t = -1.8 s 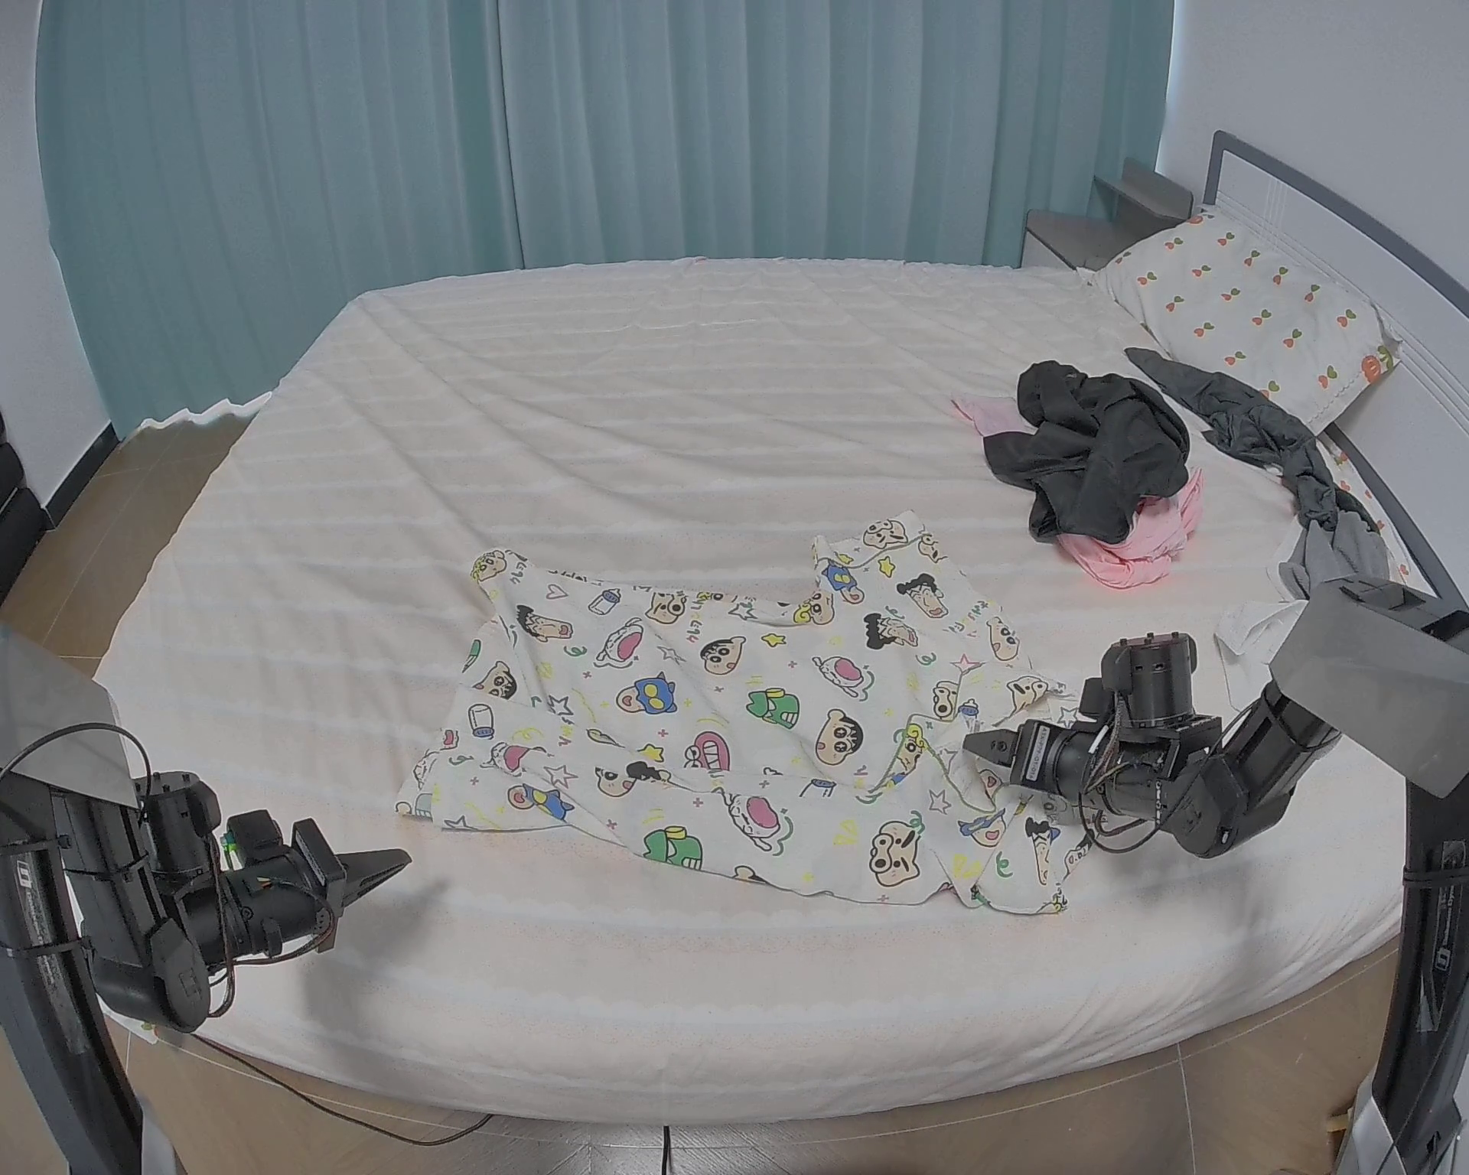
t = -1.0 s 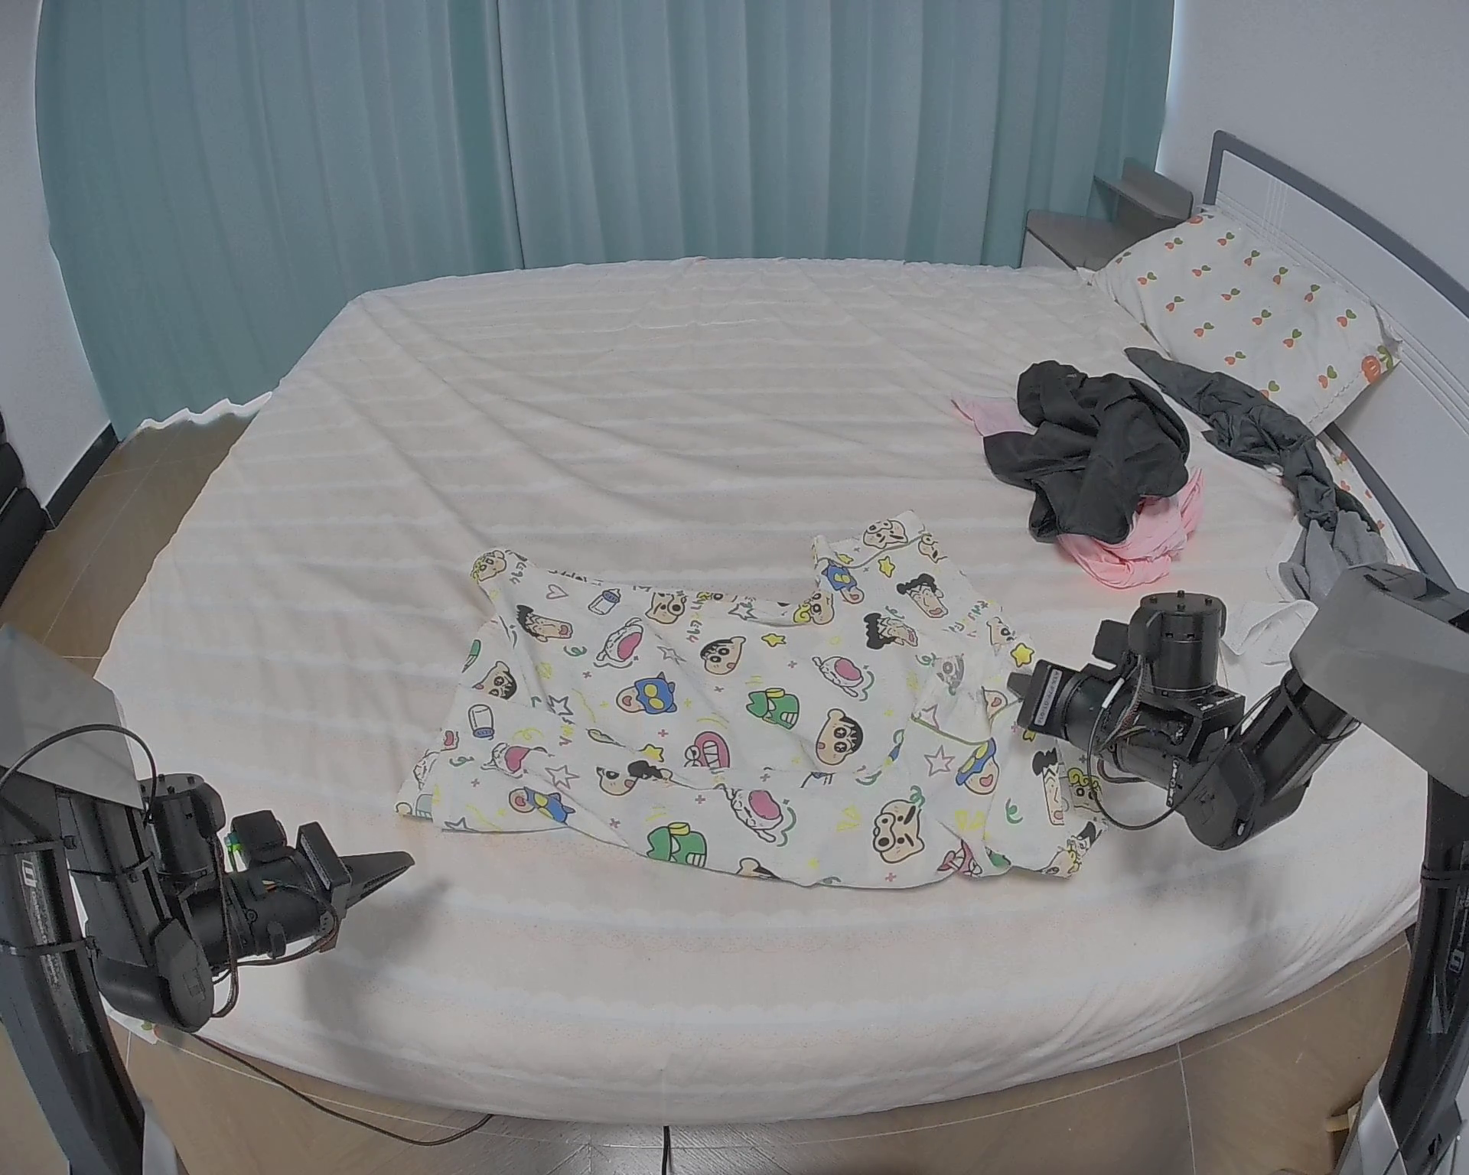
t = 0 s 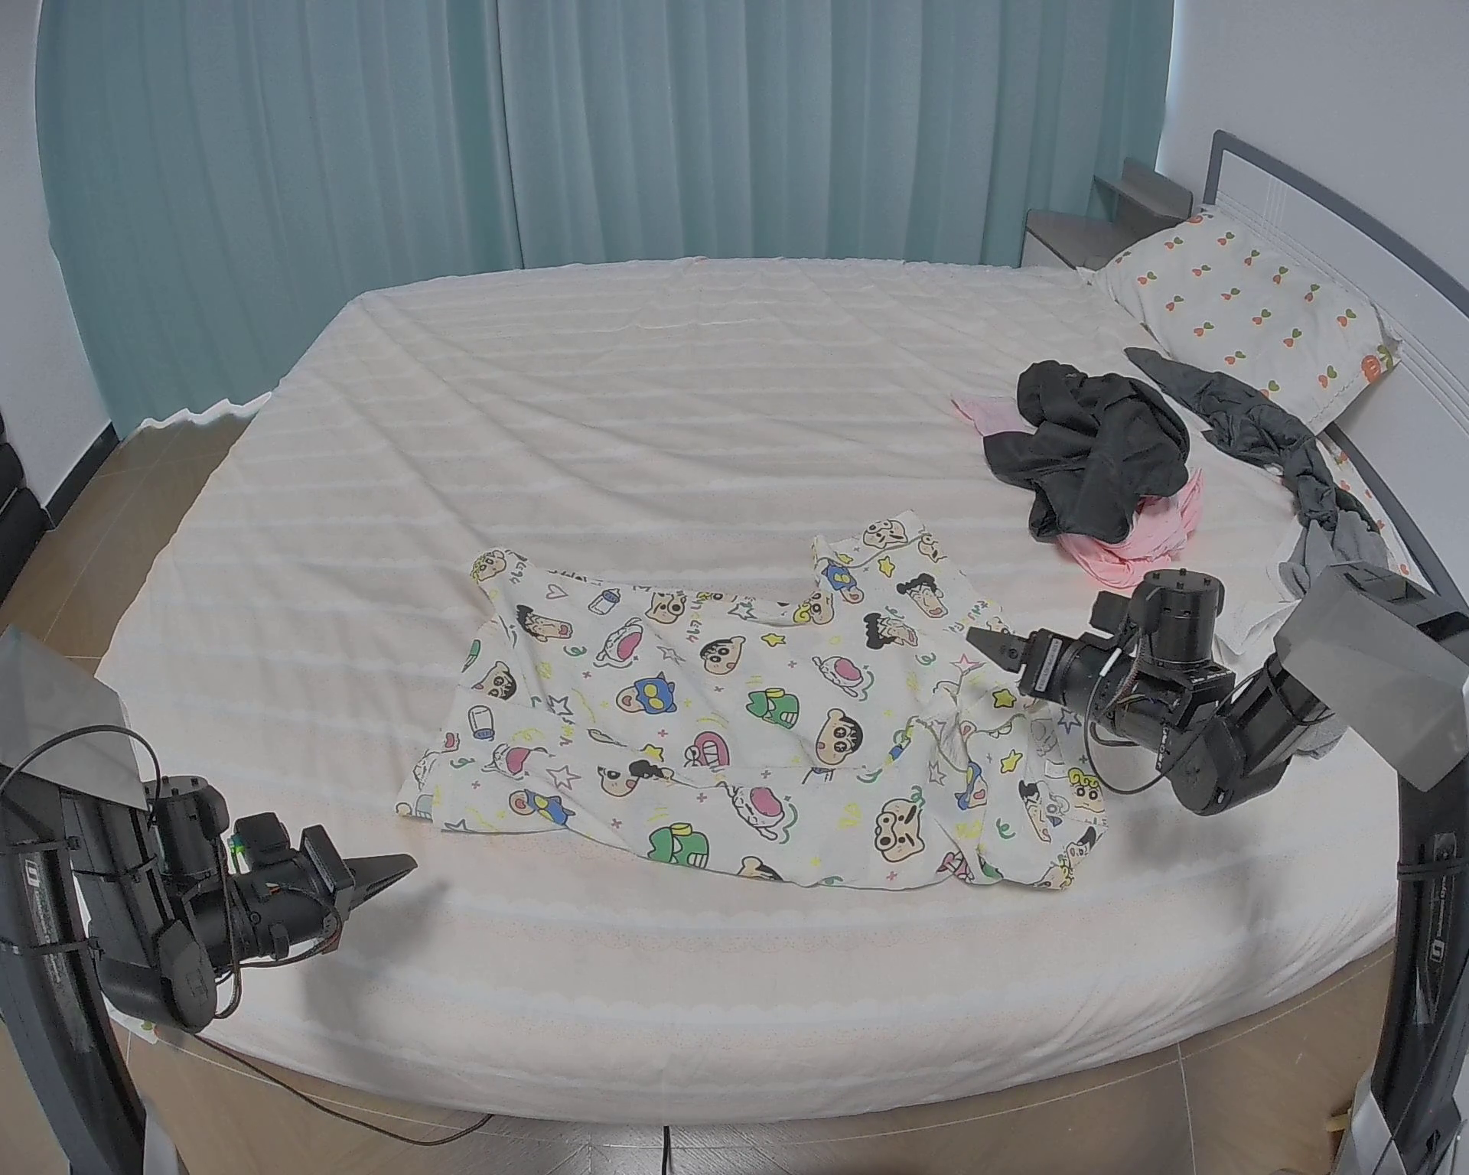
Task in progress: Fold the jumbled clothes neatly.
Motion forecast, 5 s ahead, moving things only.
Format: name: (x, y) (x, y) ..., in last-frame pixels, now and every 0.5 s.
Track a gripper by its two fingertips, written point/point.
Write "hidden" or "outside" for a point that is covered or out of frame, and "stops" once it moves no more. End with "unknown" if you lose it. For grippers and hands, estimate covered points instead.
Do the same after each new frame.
robot's right gripper: (971, 635)/(1041, 656) (896, 680)/(972, 691) (891, 709)/(940, 711) (892, 691)/(896, 691) (848, 680)/(912, 678) (900, 664)/(976, 668) (934, 714)/(1009, 696) (950, 719)/(1019, 720) (958, 744)/(969, 746) (1000, 685)/(1003, 685) (1017, 666)/(1020, 667)

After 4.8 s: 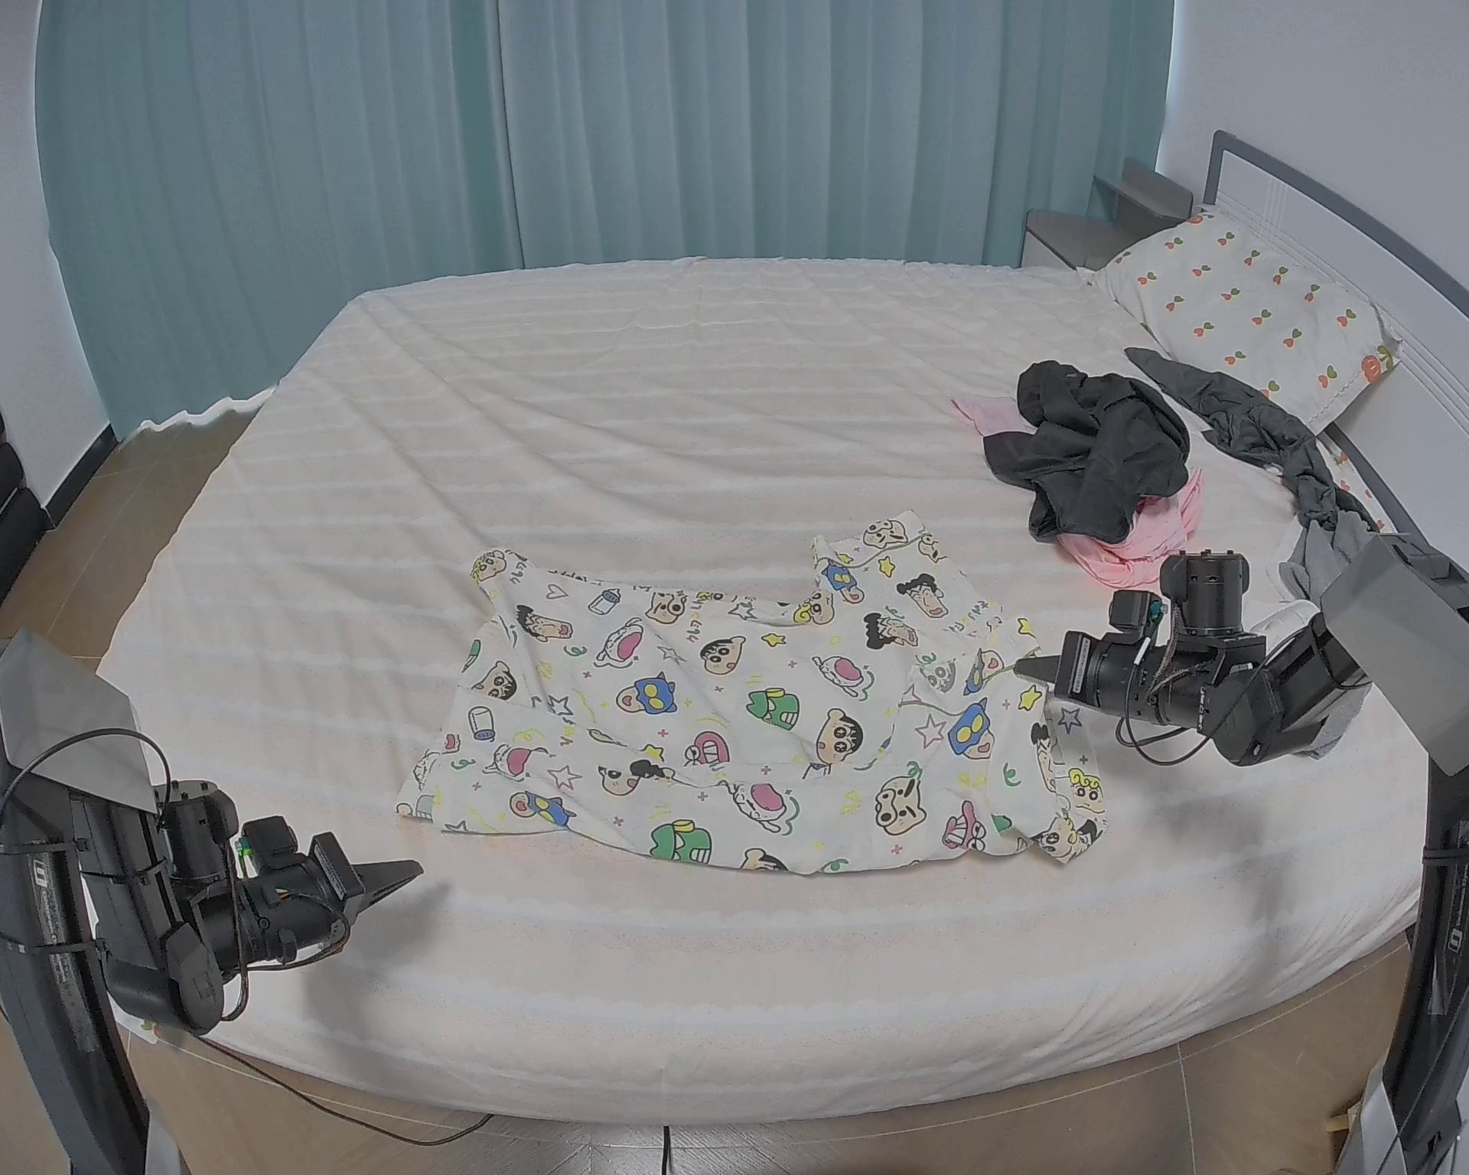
white cartoon-print shirt: (760, 709) (760, 712) (761, 726) (764, 779) (764, 795) (763, 798) (763, 801) stops
robot's left gripper: (414, 869)/(416, 866) (430, 810)/(432, 807) (444, 790)/(446, 788) (469, 813)/(472, 812) (467, 851)/(471, 850) (464, 842)/(468, 842) (470, 866)/(475, 867) (467, 880)/(471, 880) (463, 893)/(467, 894) (463, 900)/(468, 901) (500, 899)/(504, 897)
robot's right gripper: (1017, 667)/(1020, 668) (1021, 678)/(1023, 679) (1013, 678)/(1015, 678) (1015, 699)/(1018, 699) (1013, 720)/(1016, 721) (1010, 733)/(1013, 733) (1010, 714)/(1013, 714) (1018, 781)/(1019, 781) (999, 878)/(1000, 876) (1008, 951)/(1014, 943) (1006, 1028)/(1047, 961)

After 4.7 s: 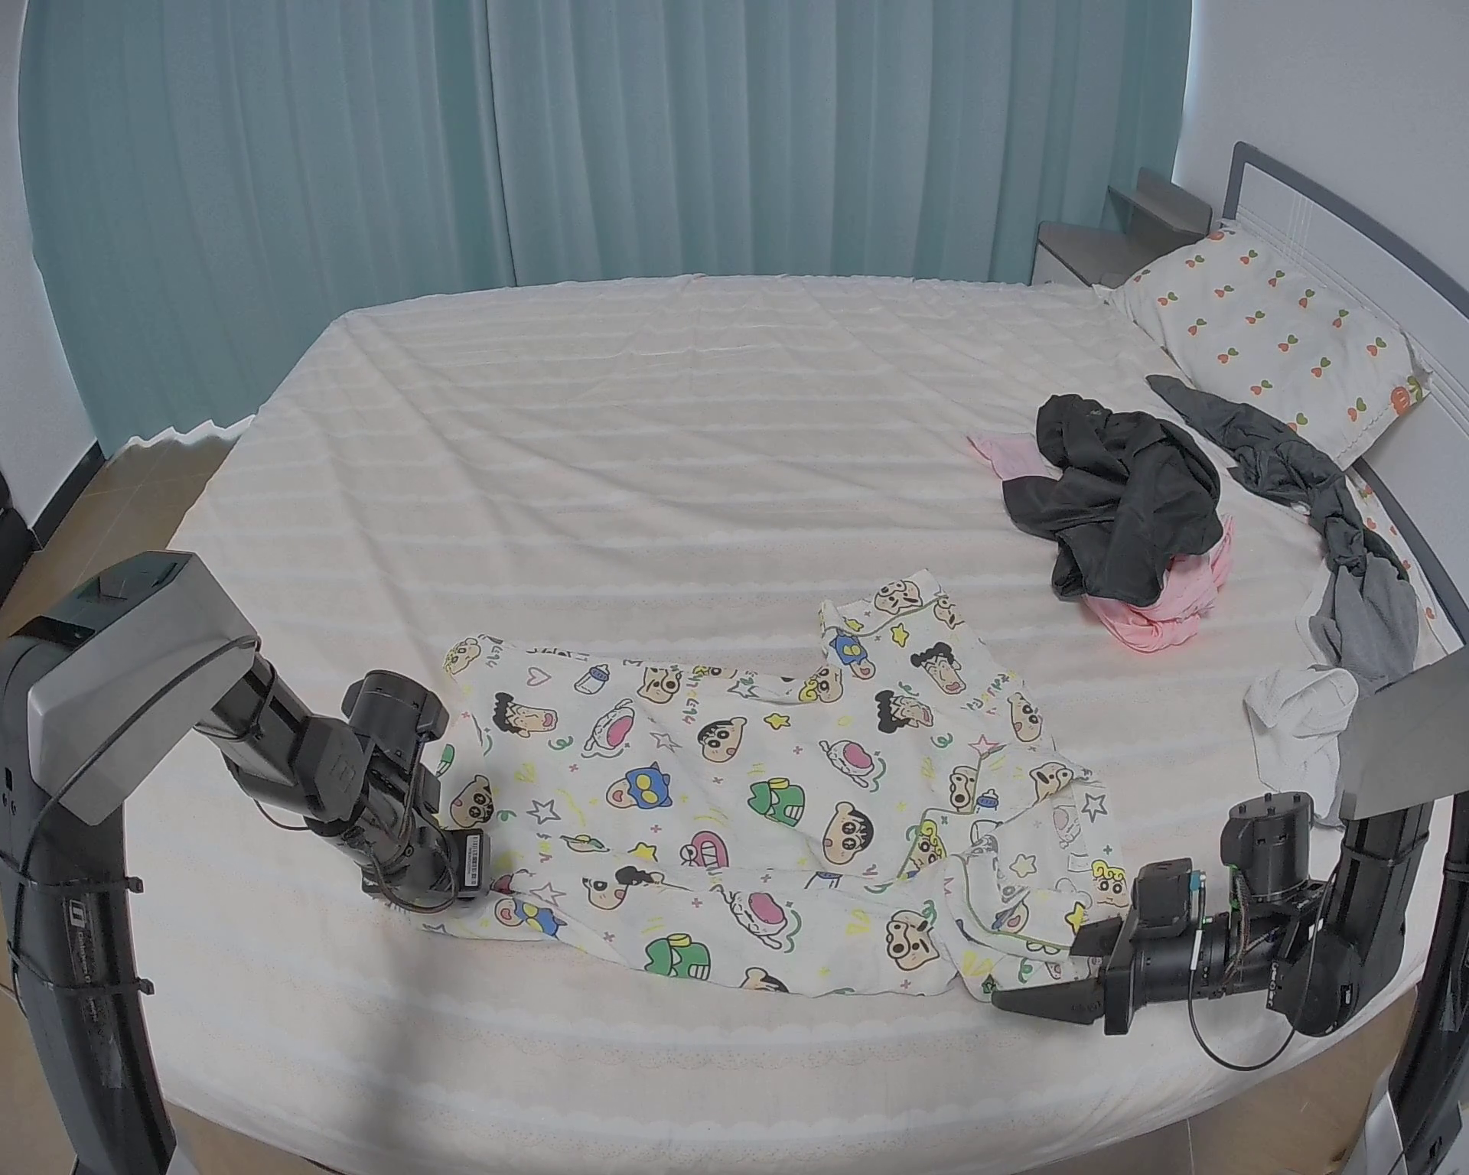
robot's left gripper: (471, 904)/(475, 904) (501, 879)/(505, 877) (443, 852)/(446, 849) (430, 841)/(432, 837) (425, 857)/(427, 854) stops
robot's right gripper: (995, 995)/(1029, 947) (1019, 1007)/(1062, 946) (1028, 875)/(1084, 858) (976, 859)/(1044, 847) (963, 813)/(1021, 792) (937, 865)/(996, 842) (957, 860)/(961, 858) (959, 809)/(962, 808) (950, 740)/(953, 739) (929, 795)/(934, 792) (889, 922)/(972, 868)

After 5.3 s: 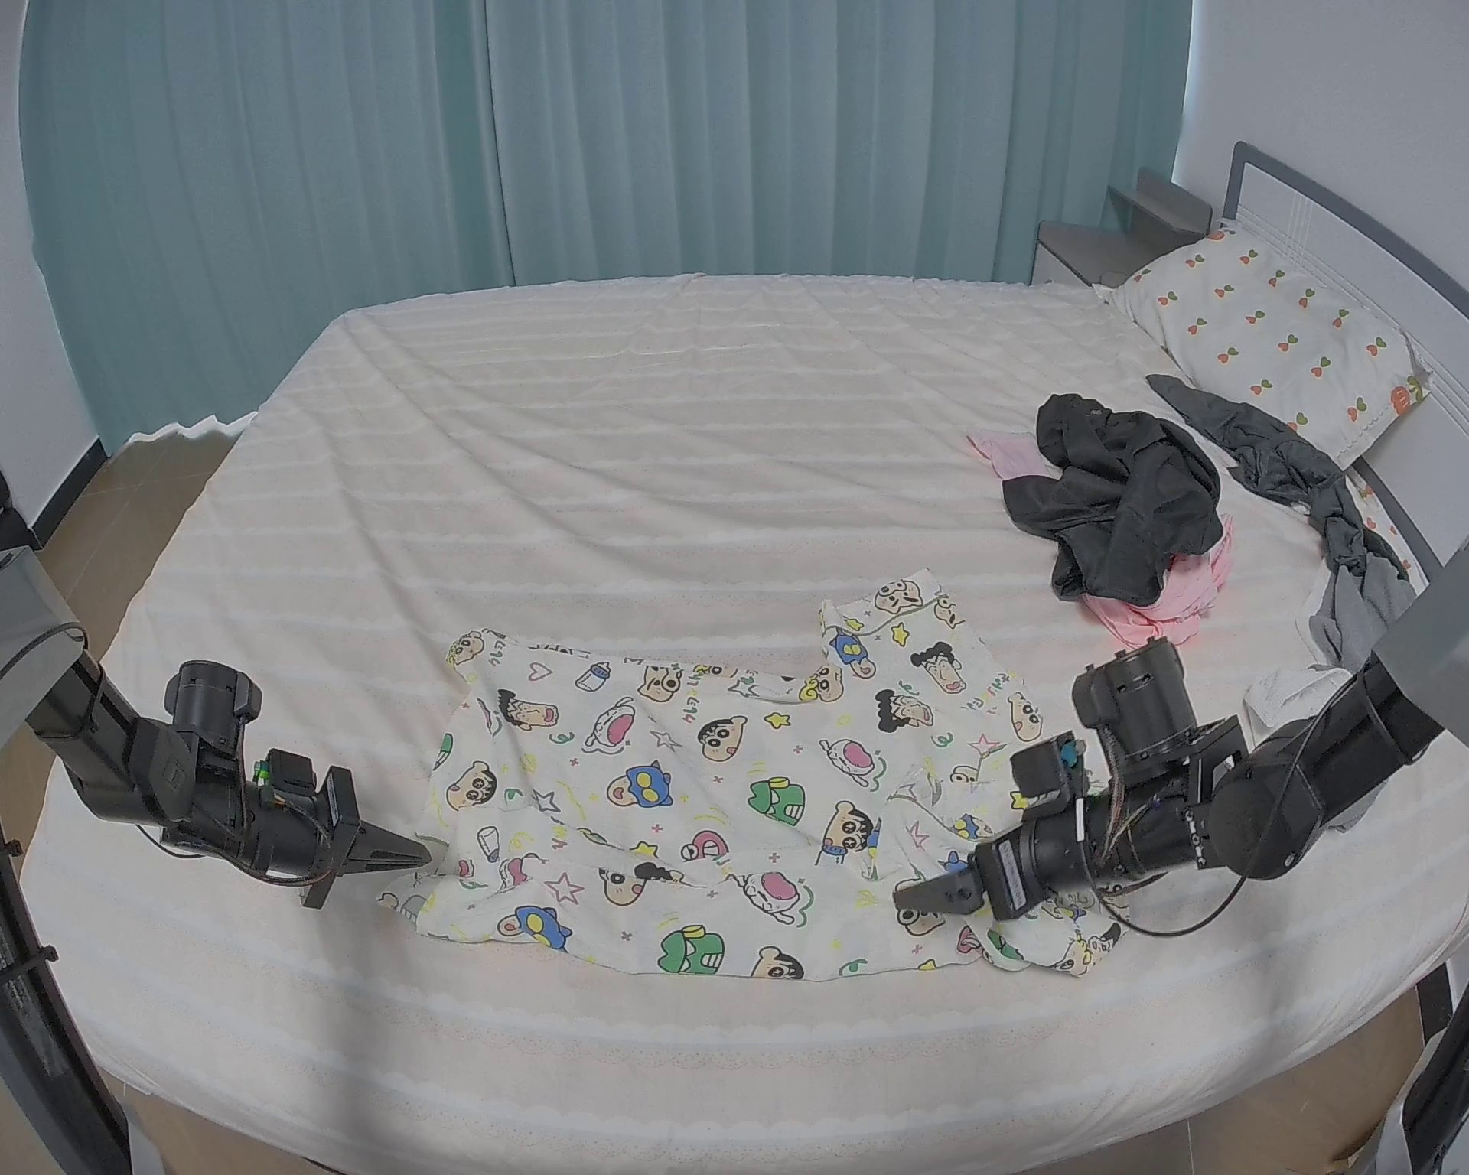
white cartoon-print shirt: (764, 803) (764, 803) (764, 803) (764, 803) (764, 801) (764, 795) (764, 787) (767, 776) stops
robot's left gripper: (425, 860)/(427, 857) (425, 860)/(427, 857) (425, 862)/(427, 859) (425, 863)/(427, 860) (425, 863)/(427, 860) (425, 863)/(427, 860) (424, 859)/(426, 856) (427, 863)/(429, 860) (427, 861)/(429, 858) (421, 770)/(424, 766) (441, 826)/(507, 781)
robot's right gripper: (899, 894)/(985, 850) (971, 815)/(1039, 803) (952, 802)/(1017, 798) (960, 807)/(1007, 804) (1003, 765)/(1006, 764) (1018, 696)/(1021, 696) (1017, 652)/(1020, 653) (1018, 622)/(1021, 623) (1024, 587)/(1027, 588) (1027, 615)/(1030, 616) (1021, 628)/(1024, 629)

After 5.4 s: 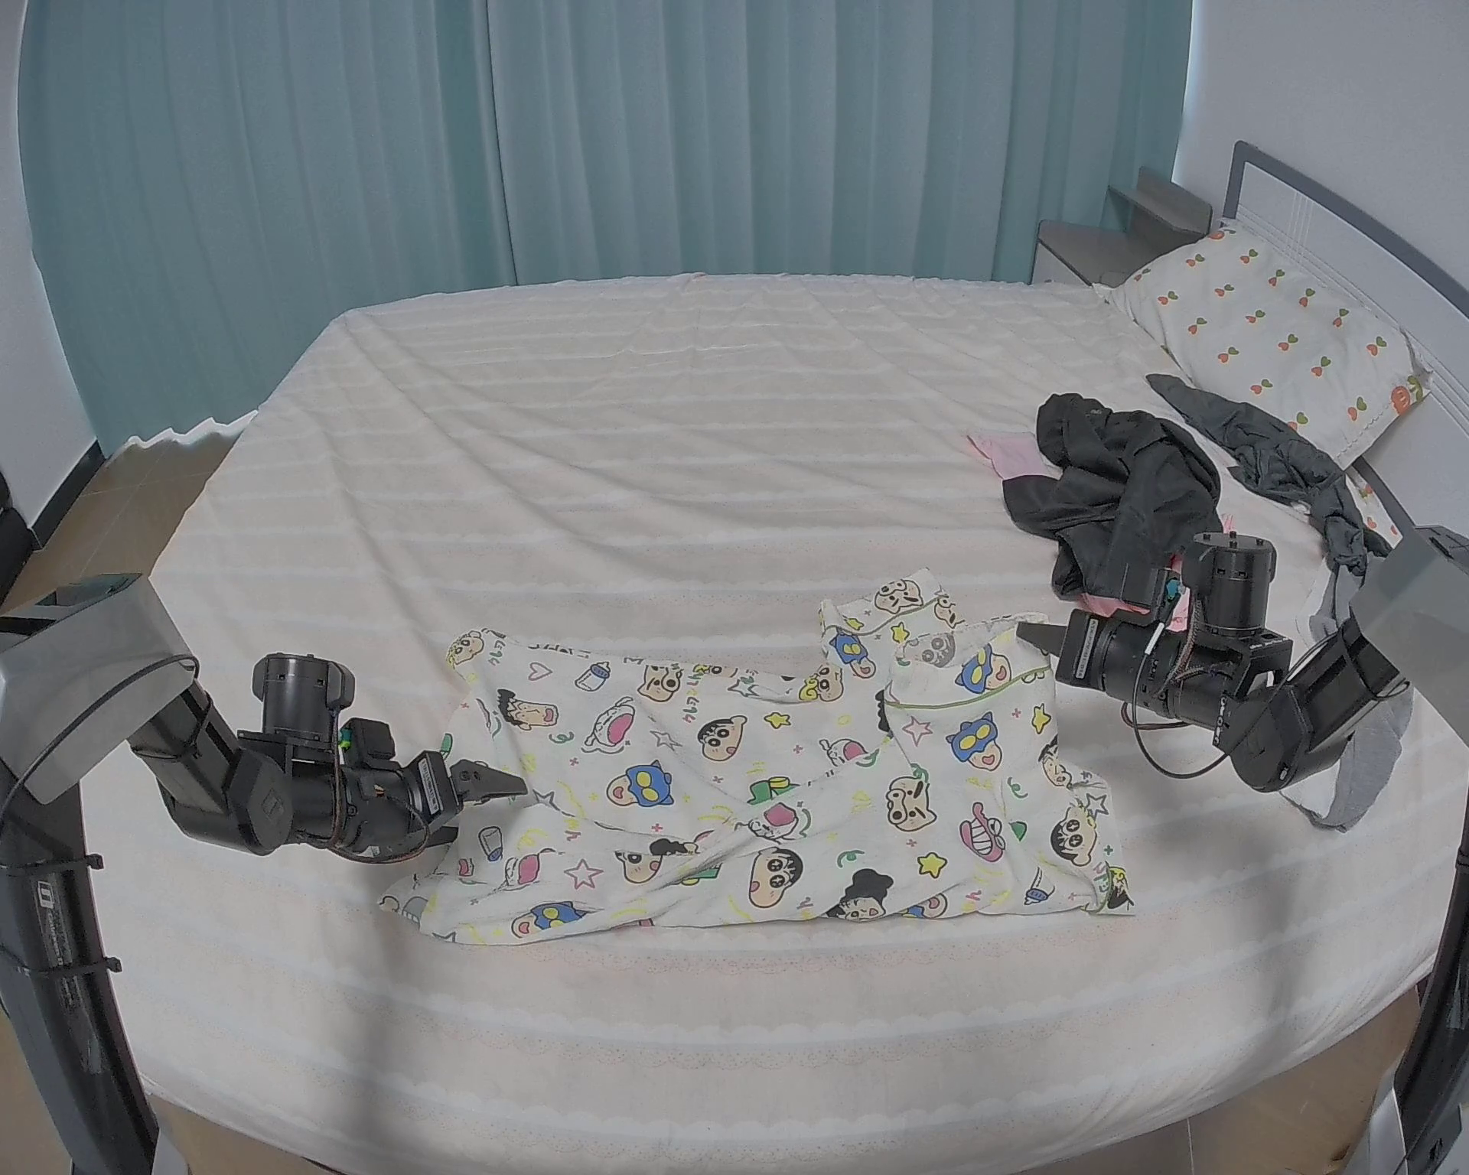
white cartoon-print shirt: (769, 773) (769, 773) (769, 772) (772, 769) (778, 768) (784, 767) (782, 784) (780, 800) (782, 820) (787, 844) (787, 861)
robot's left gripper: (458, 835)/(521, 790) (491, 831)/(496, 828) (456, 786)/(458, 784) (423, 736)/(426, 734) (396, 745)/(398, 742) (351, 768)/(353, 766) (342, 804)/(343, 802) (343, 867)/(346, 866) (336, 910)/(339, 908) (336, 955)/(338, 954) (329, 988)/(331, 987)
robot's right gripper: (1020, 631)/(1024, 632) (1023, 633)/(1026, 634) (1037, 625)/(1040, 626) (1061, 604)/(1064, 605) (1084, 584)/(1086, 585) (1140, 613)/(1142, 613) (1182, 705)/(1184, 705) (1211, 790)/(1212, 789) (1232, 897)/(1233, 896) (1275, 936)/(1276, 934) (1279, 965)/(1279, 963)

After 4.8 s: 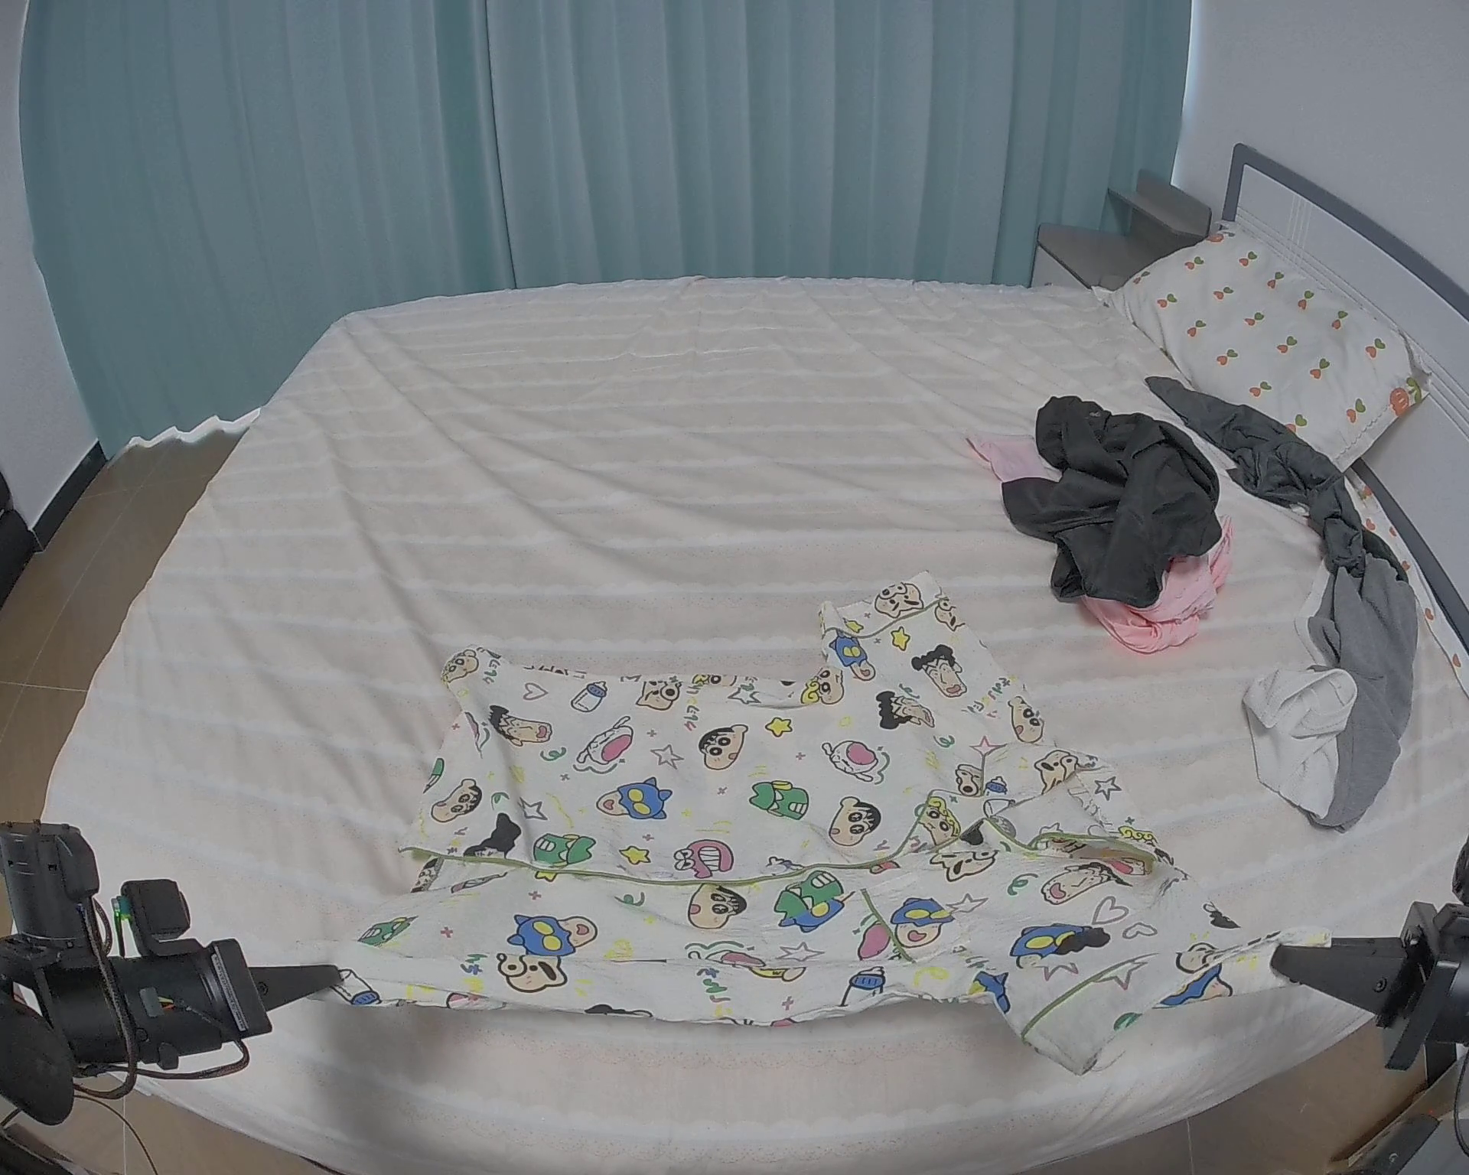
robot's left gripper: (332, 976)/(334, 975) (323, 984)/(326, 984) (317, 936)/(319, 935) (341, 907)/(344, 905) (372, 879)/(375, 878) (408, 871)/(411, 869) (404, 868)/(450, 839) (359, 897)/(418, 838) (336, 929)/(382, 857) (336, 939)/(379, 867) (338, 944)/(381, 872)
robot's right gripper: (1278, 953)/(1279, 950) (1271, 1001)/(1272, 997) (1265, 970)/(1266, 966) (1207, 904)/(1209, 902) (1159, 847)/(1162, 846) (1113, 781)/(1116, 781) (1097, 785)/(1100, 784) (1085, 801)/(1088, 799) (1069, 895)/(1072, 893) (1057, 995)/(1060, 992) (1003, 1082)/(1055, 1017)

